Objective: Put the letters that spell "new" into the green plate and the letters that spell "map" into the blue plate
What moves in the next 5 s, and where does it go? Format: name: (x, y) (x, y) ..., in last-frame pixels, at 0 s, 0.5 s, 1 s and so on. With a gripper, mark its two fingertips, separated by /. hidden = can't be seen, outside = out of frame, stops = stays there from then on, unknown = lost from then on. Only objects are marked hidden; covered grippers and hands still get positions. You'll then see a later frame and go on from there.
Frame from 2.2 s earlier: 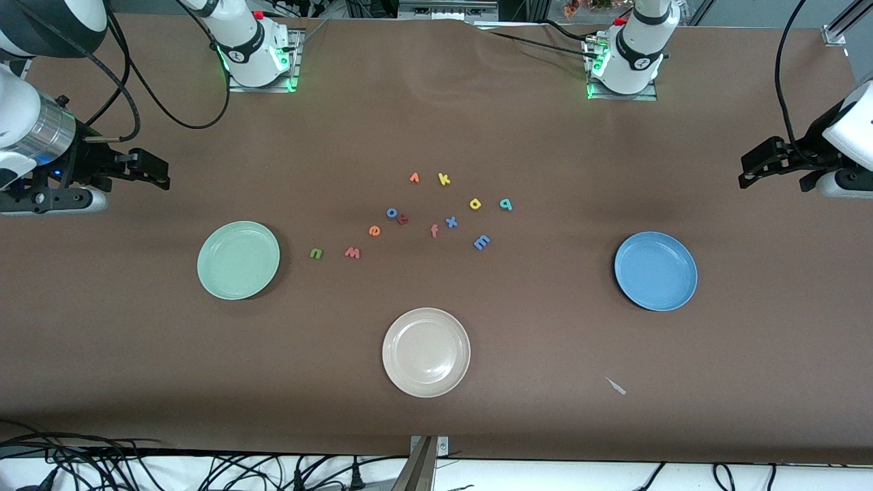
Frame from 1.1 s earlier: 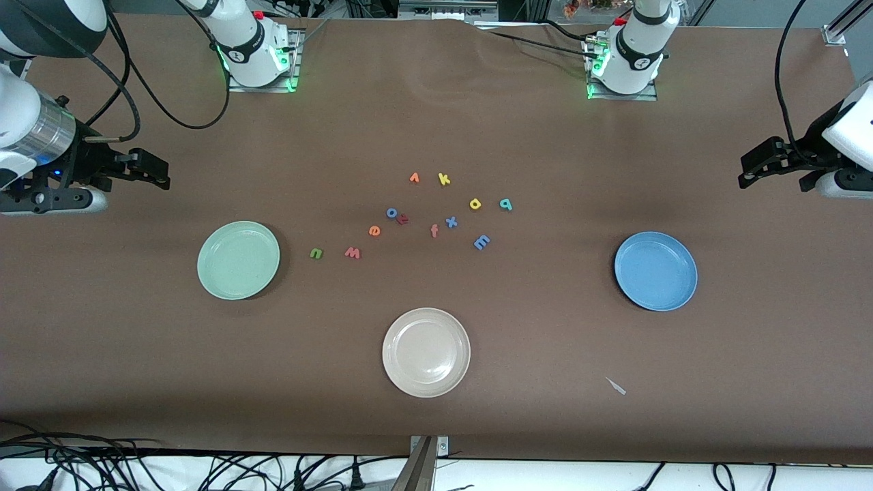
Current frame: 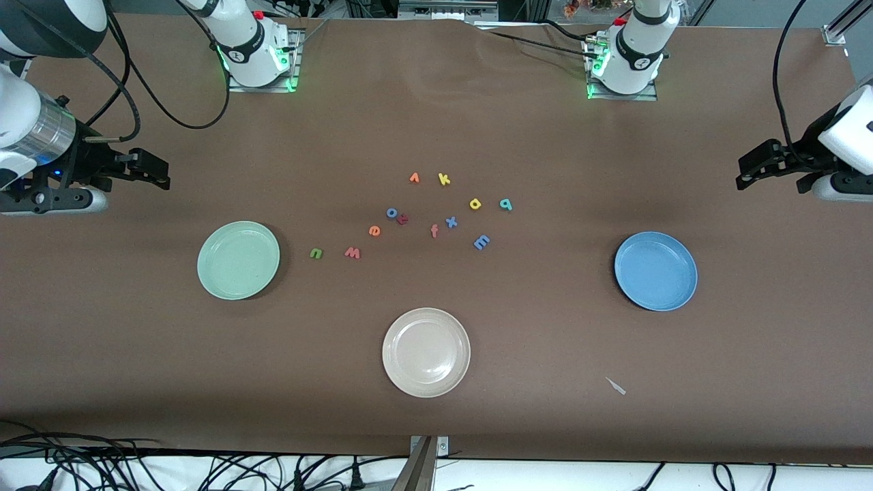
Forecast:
robot's left gripper: (739, 185)/(795, 188) (689, 208)/(739, 214) (615, 215)/(659, 226) (536, 229)/(575, 246) (485, 234)/(519, 252) (464, 237)/(496, 254) (465, 233)/(496, 249) (471, 238)/(494, 249) (476, 241)/(486, 246) (494, 250)/(504, 253) (556, 251)/(567, 256)
robot's right gripper: (113, 187)/(166, 185) (115, 188)/(168, 185) (121, 191)/(173, 189) (149, 201)/(199, 200) (178, 222)/(226, 222) (219, 238)/(264, 238) (259, 242)/(300, 242) (283, 235)/(319, 239) (291, 236)/(325, 243) (293, 238)/(325, 246) (296, 242)/(326, 252)

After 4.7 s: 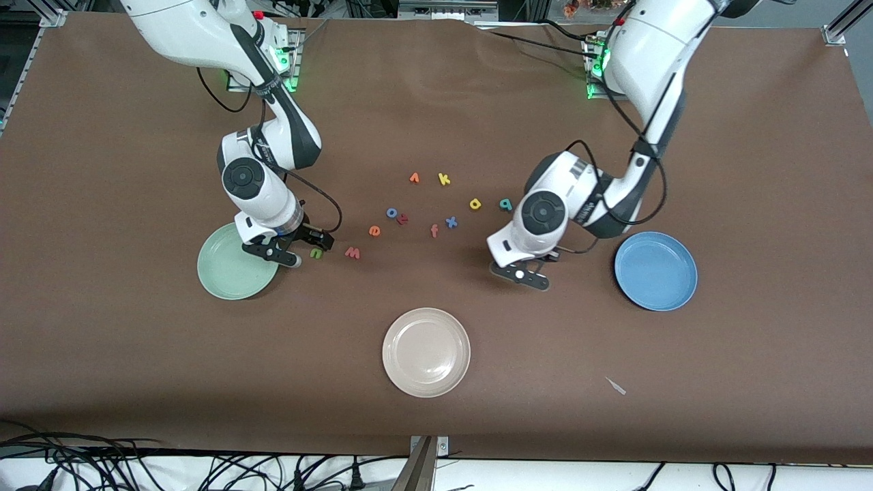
green letter n: (315, 254) hidden hidden hidden hidden hidden hidden hidden (259, 269) stops
robot's left gripper: (518, 252)/(528, 255) (588, 250)/(598, 255) (640, 253)/(649, 259) (625, 251)/(652, 263) (581, 238)/(618, 242) (530, 220)/(564, 212) (497, 209)/(527, 196) (495, 211)/(519, 198) (497, 209)/(511, 201) stops
robot's right gripper: (294, 238)/(325, 247) (299, 246)/(329, 256) (304, 248)/(326, 256) (308, 249)/(324, 255) (311, 252)/(319, 255) (272, 259)/(282, 262) (246, 264)/(257, 265) (247, 264)/(262, 265) (261, 261)/(277, 263) (304, 248)/(322, 252) (330, 242)/(352, 246)

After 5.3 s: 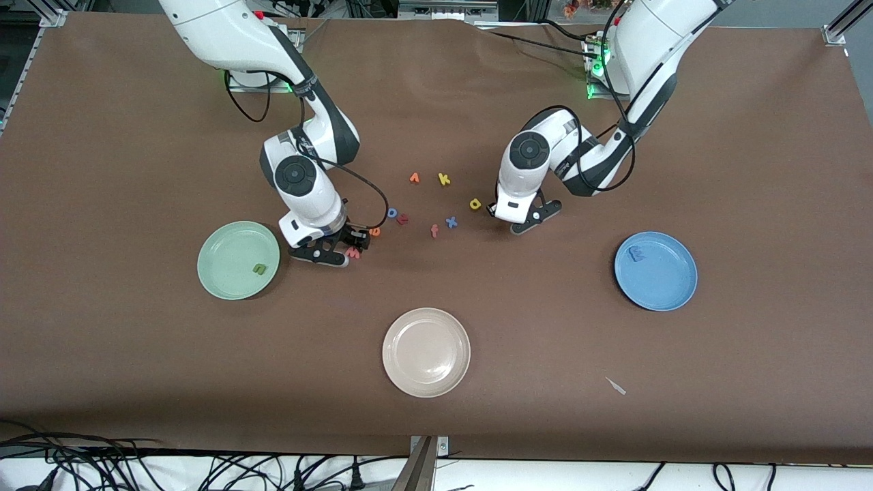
pink letter w: (352, 252) (352, 252) hidden hidden hidden hidden hidden hidden (250, 262) hidden (250, 262)
robot's left gripper: (503, 212)/(512, 207) (552, 224)/(563, 221) (621, 240)/(633, 242) (631, 249)/(653, 257) (583, 245)/(620, 249) (512, 226)/(547, 219) (478, 210)/(509, 195) (464, 216)/(490, 199) (463, 215)/(483, 202) (467, 213)/(479, 206) (469, 212)/(476, 207)
robot's right gripper: (335, 244)/(360, 249) (340, 246)/(365, 249) (337, 249)/(362, 251) (339, 250)/(362, 252) (344, 251)/(359, 253) (345, 253)/(357, 253) (329, 258)/(342, 258) (264, 266)/(278, 264) (239, 261)/(253, 258) (253, 258)/(281, 254) (312, 241)/(341, 242)

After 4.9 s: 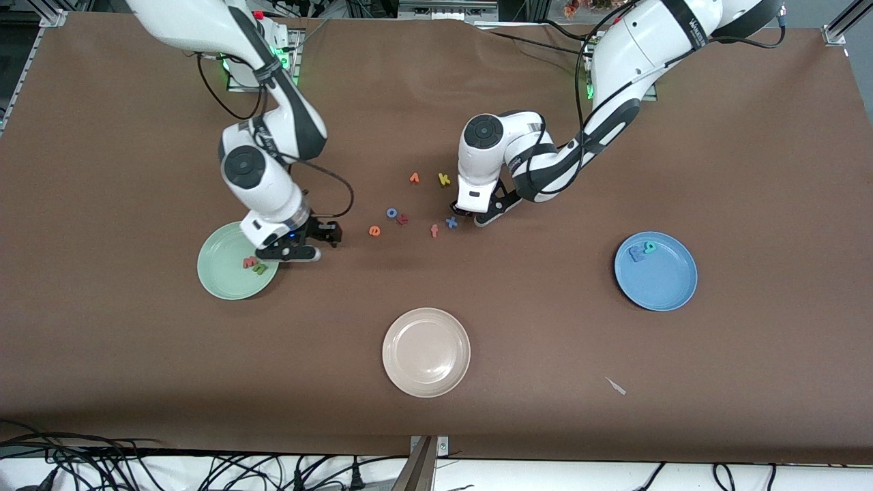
orange letter e: (374, 230) (374, 230) (374, 230) hidden hidden hidden hidden hidden hidden (235, 273) (235, 273)
robot's left gripper: (469, 212)/(476, 207) (469, 212)/(477, 207) (482, 212)/(490, 208) (518, 226)/(528, 223) (581, 246)/(592, 246) (638, 263)/(649, 265) (644, 268)/(670, 274) (659, 258)/(701, 266) (678, 247)/(721, 249) (715, 228)/(764, 225) (716, 192)/(770, 191)
robot's right gripper: (305, 244)/(334, 244) (349, 220)/(377, 224) (350, 225)/(377, 229) (360, 226)/(387, 231) (364, 228)/(384, 232) (368, 231)/(378, 233) (337, 241)/(348, 243) (259, 257)/(272, 256) (216, 264)/(228, 261) (211, 264)/(239, 258) (209, 265)/(240, 259)

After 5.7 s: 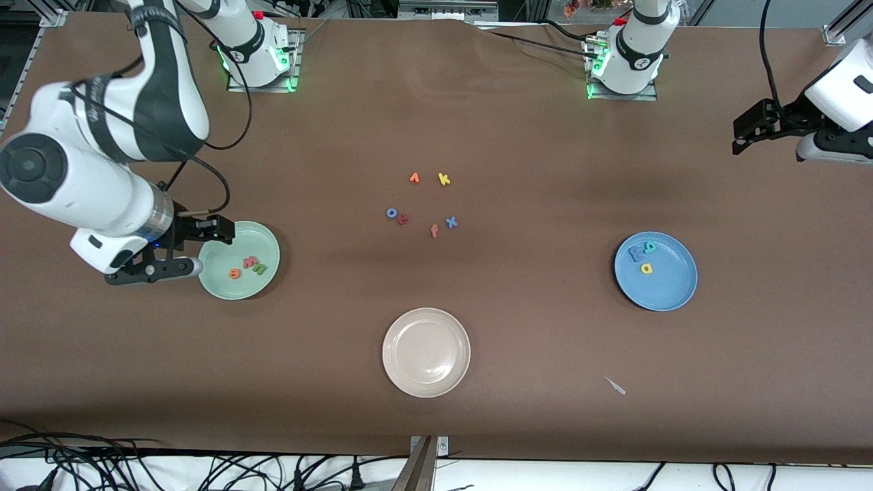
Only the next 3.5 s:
robot's right gripper: (183, 245)/(227, 239) (159, 229)/(211, 223) (129, 197)/(179, 190) (119, 150)/(170, 141) (111, 153)/(164, 146) (96, 158)/(151, 152) stops

